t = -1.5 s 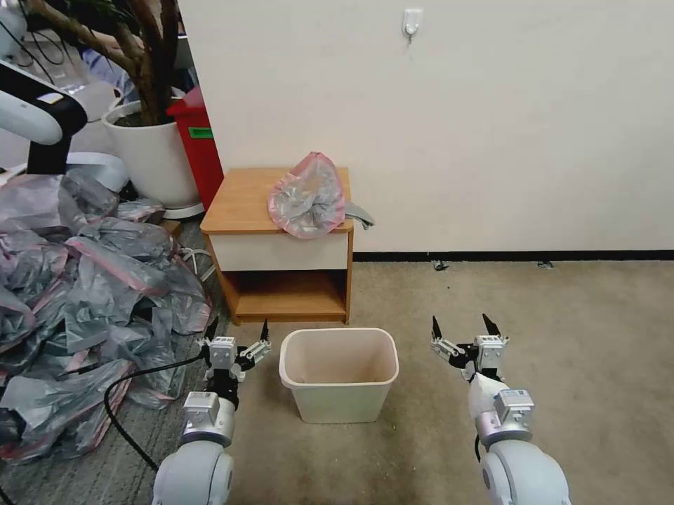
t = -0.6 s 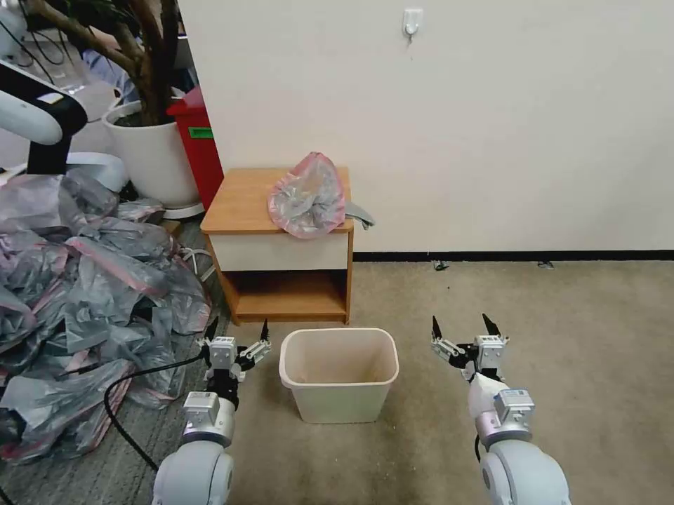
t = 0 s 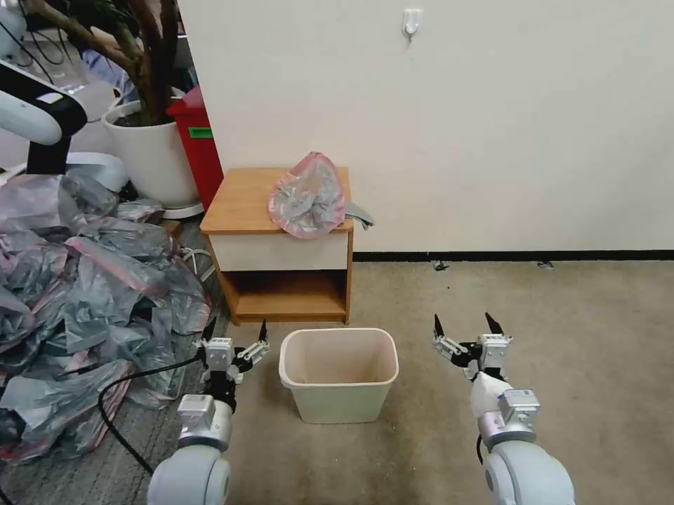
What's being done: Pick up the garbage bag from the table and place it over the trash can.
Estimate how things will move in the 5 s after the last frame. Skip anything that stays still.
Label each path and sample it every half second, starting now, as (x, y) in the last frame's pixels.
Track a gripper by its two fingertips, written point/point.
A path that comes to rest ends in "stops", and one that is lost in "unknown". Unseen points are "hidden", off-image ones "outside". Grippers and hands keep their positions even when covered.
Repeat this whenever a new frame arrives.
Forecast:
robot's left gripper: (218, 320)/(266, 321) (201, 327)/(253, 323) (182, 328)/(232, 321) (174, 321)/(226, 316) (162, 326)/(216, 320) (140, 337)/(197, 331) (128, 341)/(186, 333) (118, 344)/(178, 336) (88, 350)/(152, 341) (71, 356)/(138, 345) (65, 358)/(134, 348)
robot's right gripper: (485, 316)/(436, 317) (510, 304)/(455, 300) (505, 288)/(454, 276) (493, 286)/(444, 276) (417, 272)/(400, 238) (385, 251)/(381, 213) (378, 241)/(370, 205) (366, 236)/(356, 200) (361, 236)/(353, 202) (360, 234)/(355, 203) (359, 224)/(356, 205)

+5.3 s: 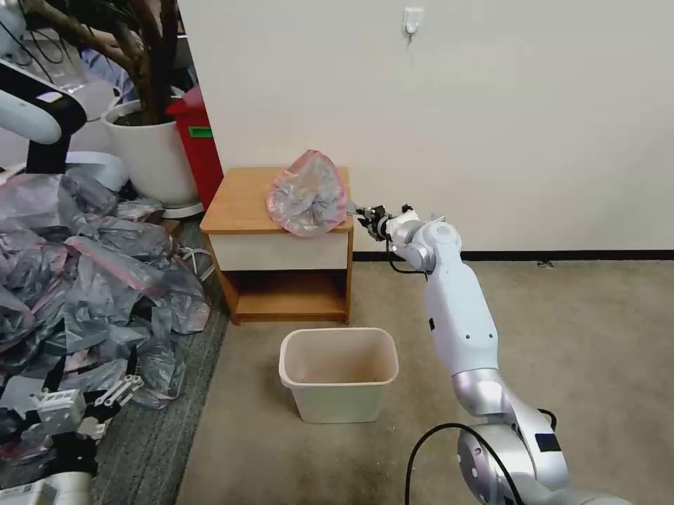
gray garbage bag with pink rim: (311, 196) (317, 196) (313, 202) (310, 206) (301, 224) (303, 302) (269, 331) (237, 344) (250, 353) (264, 362) (272, 368)
robot's left gripper: (65, 359)/(134, 348) (66, 360)/(135, 350) (67, 358)/(136, 349) (70, 353)/(137, 344) (79, 349)/(144, 341) (83, 346)/(147, 338) (97, 348)/(158, 340) (93, 352)/(155, 343) (88, 354)/(150, 345) (94, 352)/(155, 343) (95, 347)/(156, 339)
robot's right gripper: (359, 219)/(358, 210) (362, 219)/(361, 217) (363, 214)/(363, 214) (357, 228)/(357, 228) (356, 228)/(356, 227) (348, 275)/(348, 274) (307, 310)/(307, 310) (256, 288)/(255, 288) (267, 318)/(266, 317) (304, 325)/(304, 324) (331, 332)/(330, 332)

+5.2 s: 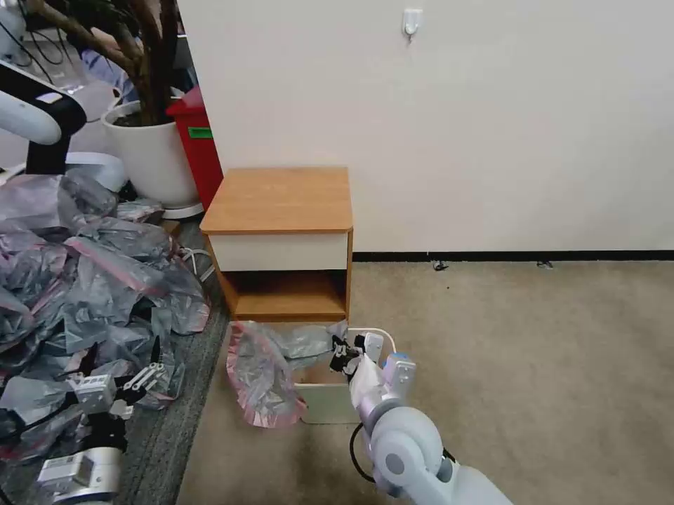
gray garbage bag with pink rim: (274, 369) (275, 371) (276, 369) (314, 356) stops
robot's left gripper: (96, 346)/(157, 338) (97, 343)/(158, 336) (99, 342)/(160, 335) (102, 342)/(163, 335) (112, 332)/(172, 326) (247, 319)/(286, 314) (309, 325)/(343, 311) (317, 326)/(355, 309) (299, 338)/(338, 320) (270, 346)/(312, 330) (263, 359)/(305, 343)
robot's right gripper: (335, 338)/(335, 338) (336, 346)/(335, 346) (353, 347)/(332, 345) (384, 335)/(342, 332) (395, 331)/(352, 326) (413, 340)/(368, 335) (436, 365)/(390, 359) (448, 376)/(402, 367) (445, 379)/(399, 370) (443, 382)/(397, 373) (445, 384)/(400, 376)

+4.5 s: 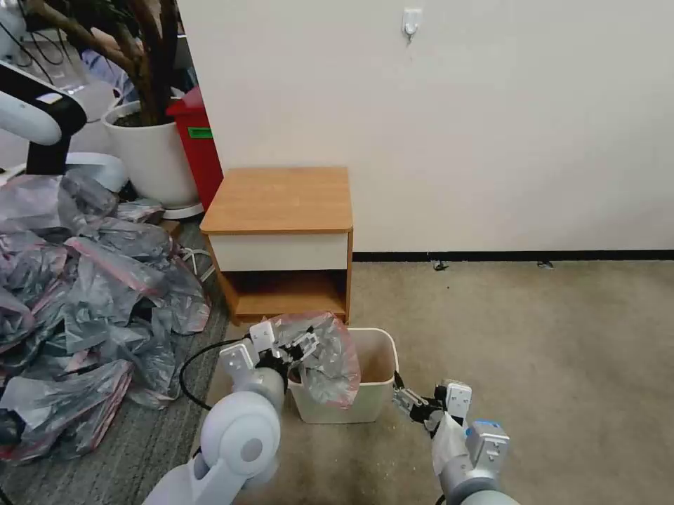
robot's left gripper: (270, 346)/(312, 330) (263, 359)/(305, 343) (270, 362)/(311, 348) (270, 362)/(306, 350) (274, 367)/(308, 356) (278, 362)/(307, 354) (281, 365)/(304, 359) (282, 367)/(299, 363) (287, 364)/(295, 363) (287, 363)/(294, 362) (284, 364)/(288, 363)
robot's right gripper: (443, 382)/(397, 373) (445, 384)/(400, 376) (445, 386)/(406, 378) (447, 388)/(408, 379) (448, 389)/(410, 380) (449, 384)/(414, 376) (452, 382)/(419, 374) (450, 382)/(419, 374) (452, 382)/(421, 374) (453, 383)/(423, 374) (453, 380)/(426, 373)

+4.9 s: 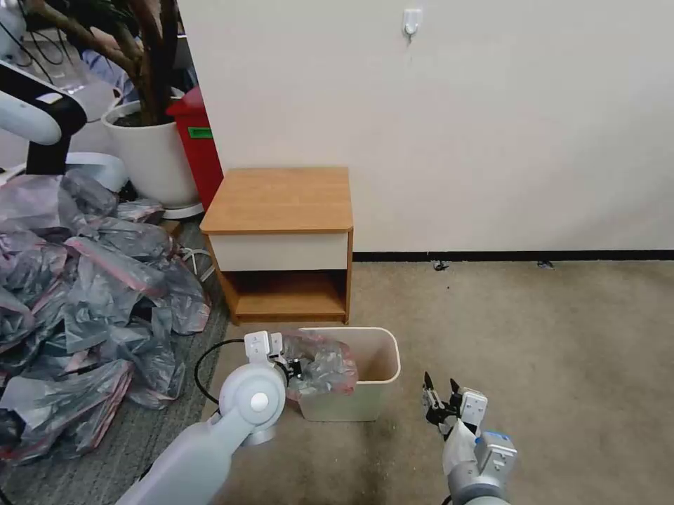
gray garbage bag with pink rim: (314, 363) (309, 363) (304, 364) (302, 364) (303, 364) (305, 365) (309, 366) (313, 367) (321, 361) (329, 353) (336, 347)
beige trash can: (340, 372) (336, 368) (331, 364) (330, 362) (332, 360) (334, 360) (334, 362) (334, 363) (333, 367) (340, 367) (341, 357)
robot's left gripper: (287, 365)/(291, 364) (274, 357)/(278, 356) (269, 352)/(274, 351) (274, 354)/(279, 353) (280, 351)/(284, 351) (280, 352)/(284, 352) (281, 353)/(285, 353) (280, 356)/(285, 355) (279, 357)/(283, 357) (284, 353)/(289, 353) (288, 340)/(292, 341)
robot's right gripper: (452, 382)/(427, 375) (463, 364)/(416, 356) (382, 355)/(339, 373) (348, 355)/(310, 366) (348, 351)/(312, 360) (340, 349)/(313, 354) (330, 350)/(324, 351) (334, 342)/(334, 342) (351, 318)/(351, 318) (367, 318)/(367, 318) (386, 325)/(385, 325)

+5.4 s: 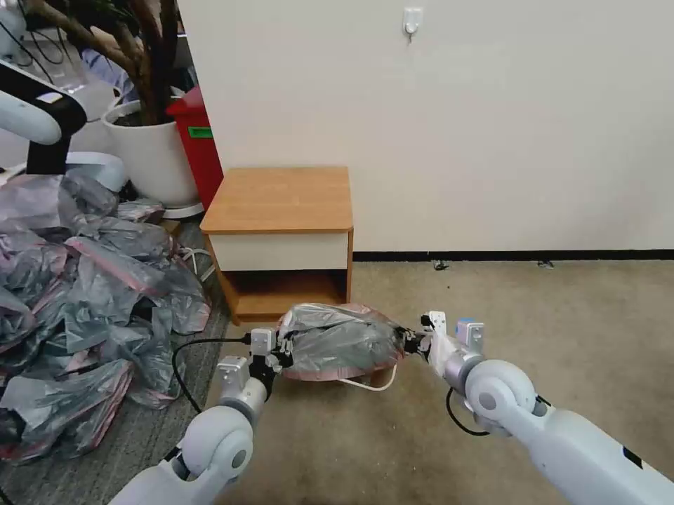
gray garbage bag with pink rim: (339, 342) (340, 340) (341, 338) (340, 337) (338, 338) (336, 338) (333, 336) (330, 332) (331, 321) (338, 319) (340, 318)
beige trash can: (341, 347) (342, 345) (343, 343) (340, 342) (336, 342) (331, 342) (328, 341) (325, 337) (325, 326) (329, 321) (332, 320)
robot's left gripper: (289, 329)/(293, 329) (289, 319)/(293, 319) (295, 316)/(298, 316) (292, 311)/(296, 312) (286, 311)/(290, 311) (283, 316)/(287, 316) (283, 319)/(287, 319) (276, 314)/(280, 314) (275, 308)/(279, 307) (279, 305)/(283, 304) (282, 305)/(286, 305)
robot's right gripper: (397, 327)/(397, 327) (401, 338)/(400, 338) (420, 340)/(401, 339) (439, 343)/(403, 343) (437, 349)/(401, 350) (440, 342)/(403, 342) (424, 332)/(388, 330) (418, 315)/(382, 306) (375, 352)/(345, 329) (377, 355)/(349, 329) (372, 351)/(346, 325)

